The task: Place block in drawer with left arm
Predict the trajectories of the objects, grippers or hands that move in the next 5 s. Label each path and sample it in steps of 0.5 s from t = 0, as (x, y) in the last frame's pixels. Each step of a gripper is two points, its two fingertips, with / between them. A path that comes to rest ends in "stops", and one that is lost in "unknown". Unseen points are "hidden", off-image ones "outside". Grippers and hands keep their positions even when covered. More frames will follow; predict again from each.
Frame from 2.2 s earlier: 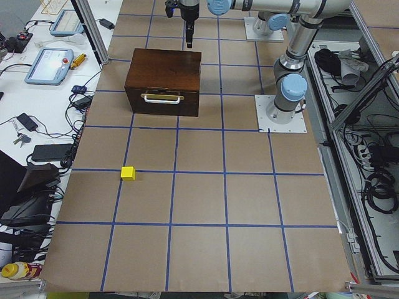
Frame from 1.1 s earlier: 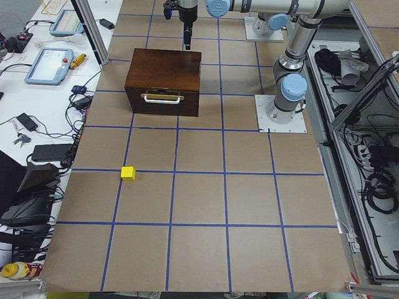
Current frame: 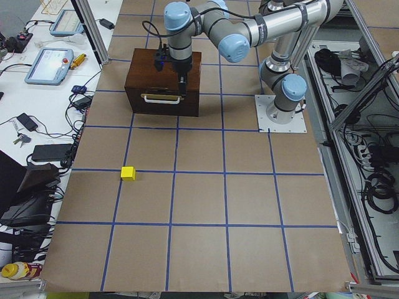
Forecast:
wooden drawer with white handle: (163, 87) (163, 87) (163, 87) (163, 87) (163, 87) (163, 87) (163, 87) (163, 88) (163, 93) (162, 99) (162, 105)
robot's left gripper: (185, 103)/(186, 87) (180, 116)/(182, 99) (169, 120)/(173, 102) (163, 118)/(166, 100) (162, 117)/(165, 99) (163, 117)/(165, 99) (162, 119)/(165, 102) (162, 122)/(164, 105) (163, 128)/(164, 110) (165, 135)/(166, 117) (169, 144)/(170, 126)

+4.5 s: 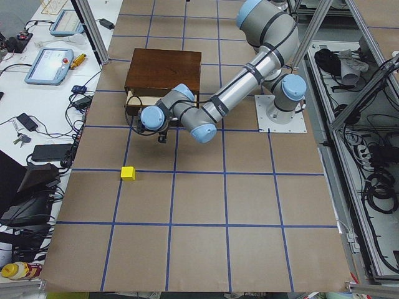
wooden drawer with white handle: (162, 100) (162, 105) (161, 108) stops
robot's left gripper: (165, 136)/(166, 118) (170, 145)/(170, 126) (172, 149)/(172, 131) (170, 149)/(171, 130) (174, 122)/(176, 103) (179, 84)/(180, 68) (173, 56)/(175, 43) (172, 50)/(174, 38) (173, 50)/(175, 38) (172, 50)/(174, 38) (165, 73)/(169, 59)

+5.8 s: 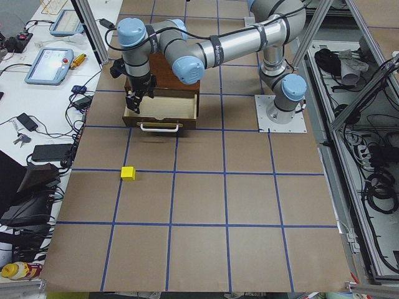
robot's left gripper: (137, 113)/(150, 100) (122, 136)/(141, 127) (116, 153)/(137, 152) (119, 165)/(139, 166) (121, 169)/(140, 170) (120, 172)/(139, 173) (121, 173)/(139, 174) (121, 173)/(139, 175) (124, 174)/(135, 175) stops

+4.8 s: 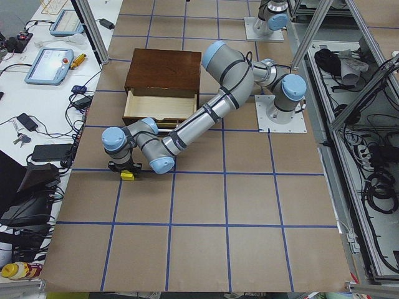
yellow block: (127, 173) (127, 173) (138, 151) (150, 127) (161, 107) (164, 109) stops
robot's left gripper: (124, 174)/(135, 175) (123, 172)/(134, 173) (130, 152)/(142, 153) (145, 125)/(157, 126) (158, 109)/(169, 108) (161, 109)/(171, 109) (157, 106)/(174, 106) (167, 88)/(186, 86) (182, 79)/(196, 69) (185, 63)/(189, 50) (190, 52)/(189, 40)

